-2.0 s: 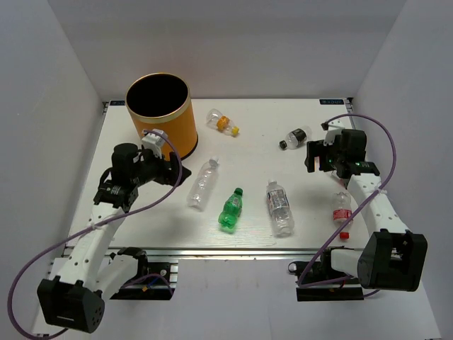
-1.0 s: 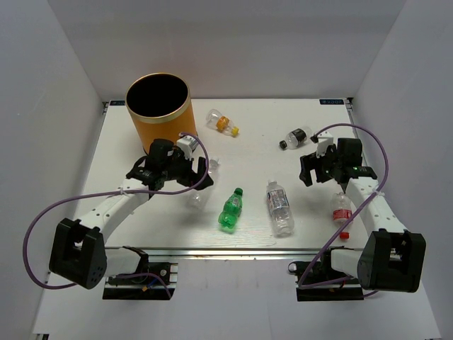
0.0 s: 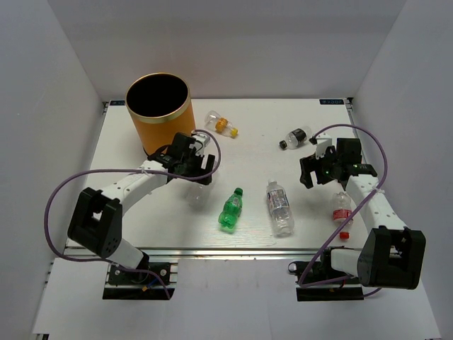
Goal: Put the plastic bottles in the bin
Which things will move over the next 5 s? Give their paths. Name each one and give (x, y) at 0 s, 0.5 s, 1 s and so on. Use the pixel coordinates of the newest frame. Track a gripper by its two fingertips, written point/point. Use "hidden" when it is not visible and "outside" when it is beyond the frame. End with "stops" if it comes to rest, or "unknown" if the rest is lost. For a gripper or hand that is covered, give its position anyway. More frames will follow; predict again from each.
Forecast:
clear unlabeled bottle: (203, 184) (202, 184) (210, 128) (166, 94) (167, 122) hidden (167, 124) stops
large labeled bottle with white cap: (280, 208) (280, 208) (280, 208) (280, 208) (281, 209) (282, 194) (275, 158) (243, 93) (199, 70) (171, 80) (156, 98)
robot's left gripper: (192, 174)/(211, 180) (195, 185)/(211, 192) (209, 137)/(219, 141) (155, 75)/(167, 73) (145, 91)/(168, 87) (191, 127)/(212, 131) (202, 188)/(220, 195) (209, 202)/(226, 210) (213, 204)/(231, 213) (213, 206)/(231, 215) (215, 207)/(234, 216)
robot's right gripper: (301, 180)/(320, 171) (300, 180)/(319, 172) (291, 184)/(298, 179) (271, 189)/(285, 179) (272, 198)/(288, 189) (274, 208)/(289, 199) (263, 175)/(275, 164) (230, 87)/(245, 73) (188, 60)/(203, 44) (158, 79)/(171, 62) (160, 79)/(176, 60)

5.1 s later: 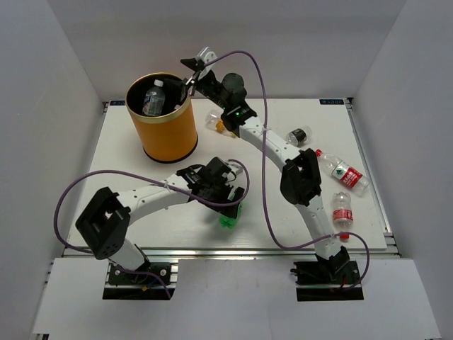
green bottle: (231, 210) (232, 208) (234, 194) (217, 130) (178, 102) hidden hidden hidden hidden hidden hidden
large red-capped bottle: (343, 173) (343, 173) (343, 173) (343, 173) (343, 173) (343, 173) (341, 172) (337, 172) (317, 106) (235, 64) (171, 77)
robot's left gripper: (217, 207)/(236, 216) (223, 204)/(241, 213) (227, 203)/(240, 210) (222, 108)/(240, 112) (153, 74)/(172, 70) (144, 81)/(168, 76) (201, 102)/(222, 107) (204, 123)/(224, 129) (204, 164)/(223, 170) (197, 193)/(216, 199) (194, 202)/(214, 207)
robot's right gripper: (166, 78)/(182, 60) (249, 67)/(271, 56) (283, 120)/(293, 116) (293, 146)/(313, 141) (298, 158)/(317, 151) (313, 158)/(335, 151) (332, 167)/(352, 158) (329, 172)/(335, 167) (307, 111)/(312, 103) (225, 66)/(229, 56) (162, 75)/(167, 64)

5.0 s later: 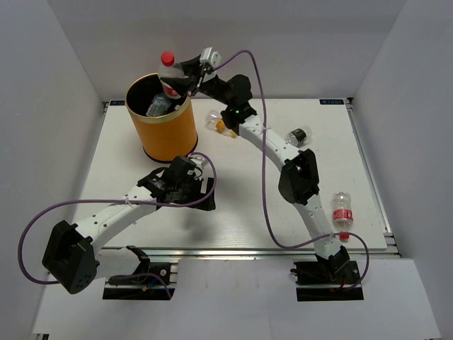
large red-capped bottle: (171, 76) (164, 95) (166, 106) stops
orange-label bottle with yellow cap: (222, 123) (222, 123) (222, 123) hidden hidden (222, 123) (222, 123) (222, 123) (227, 122) (243, 79) (172, 59)
robot's left gripper: (194, 202)/(214, 207) (194, 202)/(215, 205) (211, 177)/(232, 180) (228, 137)/(246, 132) (219, 138)/(236, 128) (217, 133)/(232, 121) (214, 133)/(228, 120) (215, 130)/(224, 120) (224, 128)/(234, 122) (238, 74)/(251, 74) (164, 51)/(182, 47)
robot's right gripper: (162, 75)/(167, 64) (155, 88)/(165, 69) (194, 49)/(198, 45) (292, 92)/(312, 85) (297, 147)/(315, 140) (298, 154)/(315, 150) (297, 157)/(314, 152) (297, 160)/(313, 156) (298, 160)/(316, 157) (300, 150)/(318, 142) (303, 139)/(321, 130)

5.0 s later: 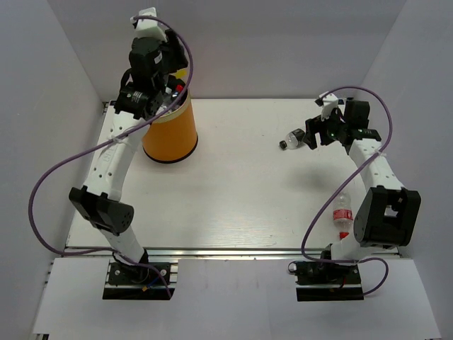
orange-label bottle with yellow cap: (172, 59) (157, 101) hidden hidden hidden hidden (146, 108) stops
small black-capped bottle: (296, 137) (296, 137) (296, 137) (296, 137) (296, 137) (286, 131) (231, 102) (181, 81) (161, 104) (162, 112) (162, 113)
robot's left gripper: (164, 51)/(182, 47) (140, 90)/(159, 85) (147, 96)/(171, 92) (161, 117)/(184, 117) (163, 130)/(186, 129) (157, 135)/(180, 134) (152, 157)/(175, 154) (149, 180)/(171, 175) (152, 182)/(174, 177) (164, 170)/(184, 169) (214, 162)/(217, 162)
robot's right gripper: (303, 139)/(321, 130) (305, 134)/(323, 123) (310, 131)/(314, 110) (308, 144)/(304, 124) (297, 149)/(291, 132) (295, 141)/(293, 137) (236, 117)/(235, 106) (171, 89)/(173, 77) (152, 112)/(158, 88) (162, 84)/(170, 64) (271, 73)/(285, 66)

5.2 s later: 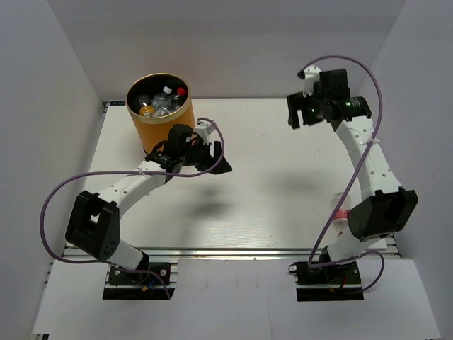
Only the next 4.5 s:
small red-capped bottle: (343, 214) (343, 214) (343, 214) (342, 213) (329, 164) (272, 99) (204, 82) (167, 95) (166, 103) (166, 103)
robot's left gripper: (220, 165)/(231, 168) (218, 173)/(231, 177) (218, 177)/(230, 181) (215, 178)/(228, 182) (205, 168)/(220, 172) (194, 167)/(211, 170) (181, 177)/(199, 177) (172, 188)/(190, 185) (175, 184)/(193, 180) (189, 170)/(208, 172)
robot's right gripper: (289, 122)/(309, 115) (322, 193)/(345, 186) (329, 212)/(351, 206) (333, 217)/(353, 211) (320, 184)/(333, 180) (255, 93)/(263, 83) (191, 68)/(199, 53) (152, 99)/(161, 85) (158, 88)/(171, 68) (218, 76)/(239, 56)

